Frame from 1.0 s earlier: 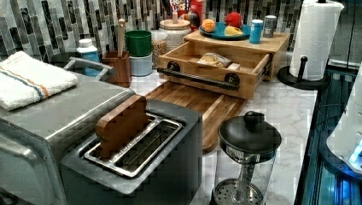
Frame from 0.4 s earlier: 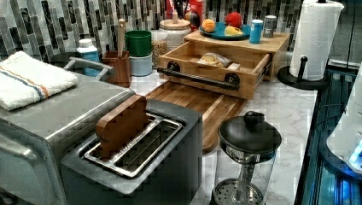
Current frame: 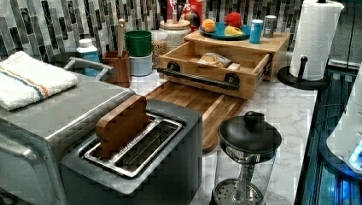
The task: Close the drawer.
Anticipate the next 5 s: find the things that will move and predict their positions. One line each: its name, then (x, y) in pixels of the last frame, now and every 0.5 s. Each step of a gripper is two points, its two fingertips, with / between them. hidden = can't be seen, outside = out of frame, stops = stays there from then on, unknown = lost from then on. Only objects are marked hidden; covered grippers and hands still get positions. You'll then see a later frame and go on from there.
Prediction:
wooden drawer with black handle: (213, 70) (213, 70) (213, 70) (213, 70) (213, 70) (213, 70) (213, 70) (215, 69) (217, 67) (221, 64) (227, 59)
black robot gripper: (165, 22)/(178, 19) (160, 39)/(170, 37) (155, 57)/(162, 55) (159, 67)/(163, 66) (166, 75)/(169, 74) (169, 84)/(172, 84) (176, 84)/(179, 83) (184, 82)/(186, 82) (191, 82)/(193, 82) (198, 77)/(200, 76) (208, 70)/(211, 69)

